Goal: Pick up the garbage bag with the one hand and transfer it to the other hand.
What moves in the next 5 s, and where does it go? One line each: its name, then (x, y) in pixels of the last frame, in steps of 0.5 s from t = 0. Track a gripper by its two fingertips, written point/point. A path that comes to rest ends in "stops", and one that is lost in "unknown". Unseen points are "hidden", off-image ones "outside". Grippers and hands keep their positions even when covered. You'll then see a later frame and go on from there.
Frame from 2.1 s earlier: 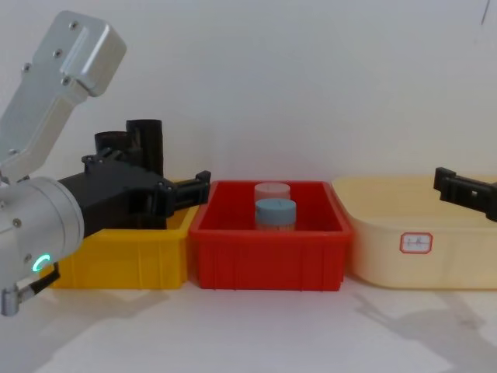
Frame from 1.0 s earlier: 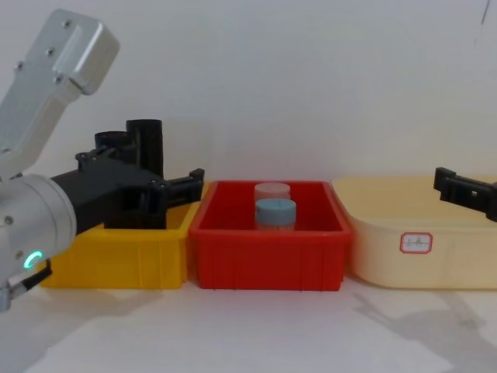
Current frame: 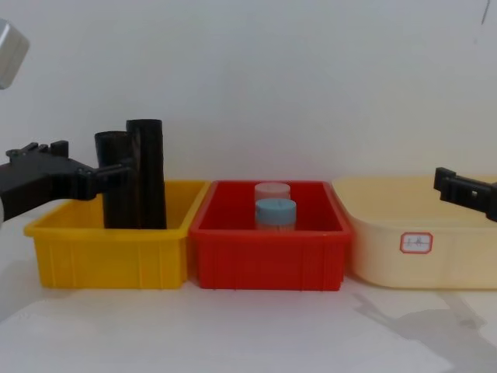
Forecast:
black garbage bag roll: (120, 199) (120, 199) (120, 199) (120, 199) (115, 190) (125, 146) (153, 89) (216, 64) (283, 84) (301, 109) (303, 118)
robot's left gripper: (68, 145)/(129, 163) (60, 147)/(119, 160) (72, 146)/(128, 159) (98, 148)/(147, 159) (111, 146)/(139, 151) (109, 100)/(136, 105) (138, 28)/(166, 31) outside (275, 16)/(303, 12) (290, 50)/(316, 46) (291, 60)/(317, 56)
robot's right gripper: (436, 178)/outside (436, 178)/outside (436, 178)/outside (436, 178)/outside (436, 178)/outside (436, 178)/outside (436, 178)/outside (436, 178)/outside (436, 178)/outside (436, 178)/outside (407, 172)/(474, 152)

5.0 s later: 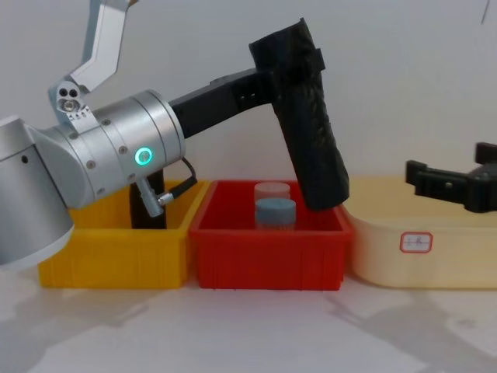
black garbage bag roll: (303, 118) (303, 119) (303, 120) (304, 121) (302, 122) (298, 123) (298, 123) (305, 120) (338, 107) (370, 94) (462, 93)
robot's left gripper: (291, 60)/(317, 56) (291, 63)/(318, 59) (292, 64)/(318, 60) (292, 64)/(318, 60) (292, 64)/(318, 60) (292, 64)/(318, 60) (292, 64)/(318, 60) (292, 64)/(318, 60) (287, 65)/(325, 58) (279, 67)/(332, 58) (279, 67)/(332, 58)
robot's right gripper: (407, 172)/(474, 152) (348, 166)/(406, 135) (290, 160)/(341, 126) (296, 146)/(345, 114) (293, 156)/(340, 125) (273, 176)/(317, 144) (267, 181)/(309, 151) (275, 174)/(300, 156) (283, 157)/(307, 142) (346, 139)/(370, 126) (433, 133)/(457, 121)

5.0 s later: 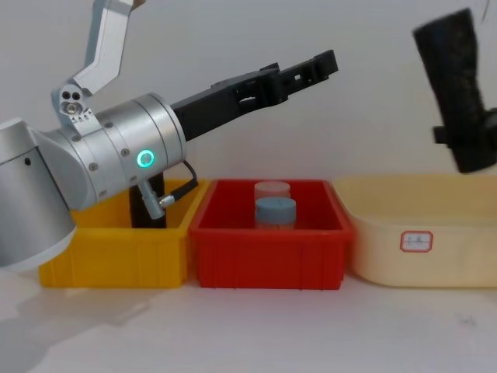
black garbage bag roll: (462, 93) (461, 219) stops
robot's left gripper: (279, 67)/(332, 58) (279, 67)/(332, 58) (258, 66)/(311, 57) (193, 64)/(247, 57) (109, 61)/(166, 58) (31, 58)/(93, 57) (6, 55)/(71, 55) outside/(64, 55) stops
robot's right gripper: (433, 133)/(457, 121) (472, 132)/outside (434, 107)/(475, 74) (354, 120)/(389, 88) (294, 138)/(327, 112) (275, 151)/(308, 131) (261, 183)/(292, 164) (253, 204)/(282, 185) (250, 209)/(279, 190) (250, 212)/(277, 194) (253, 210)/(272, 197)

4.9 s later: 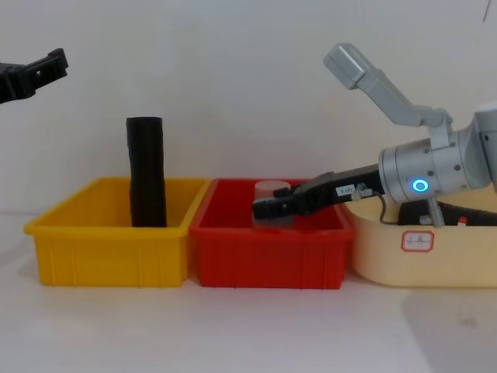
toothpick jar with blue lid: (274, 232) (276, 233) (276, 234) (276, 234) (276, 235) (276, 235) (276, 235) (276, 235) (276, 235) (275, 230) (273, 219)
robot's right gripper: (253, 210)/(272, 197) (255, 213)/(275, 199) (256, 215)/(276, 201) (257, 216)/(277, 202) (257, 217)/(277, 203) (257, 218)/(277, 204) (257, 218)/(277, 204) (257, 218)/(277, 204) (257, 219)/(277, 204) (257, 219)/(277, 204) (256, 223)/(277, 209)

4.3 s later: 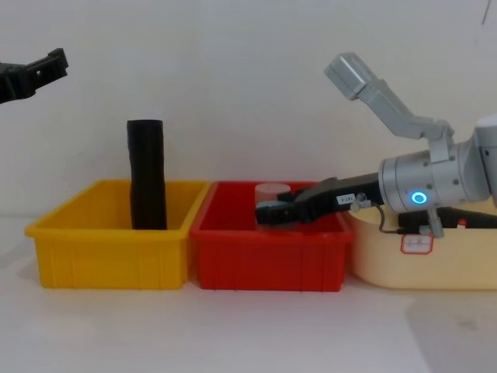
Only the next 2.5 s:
toothpick jar with blue lid: (276, 235) (274, 223) (271, 212) (269, 189) (278, 129) (308, 115)
robot's right gripper: (257, 219)/(277, 204) (256, 220)/(276, 206) (254, 221)/(275, 207) (251, 166)/(274, 154) (260, 98)/(286, 87) (300, 94)/(327, 82)

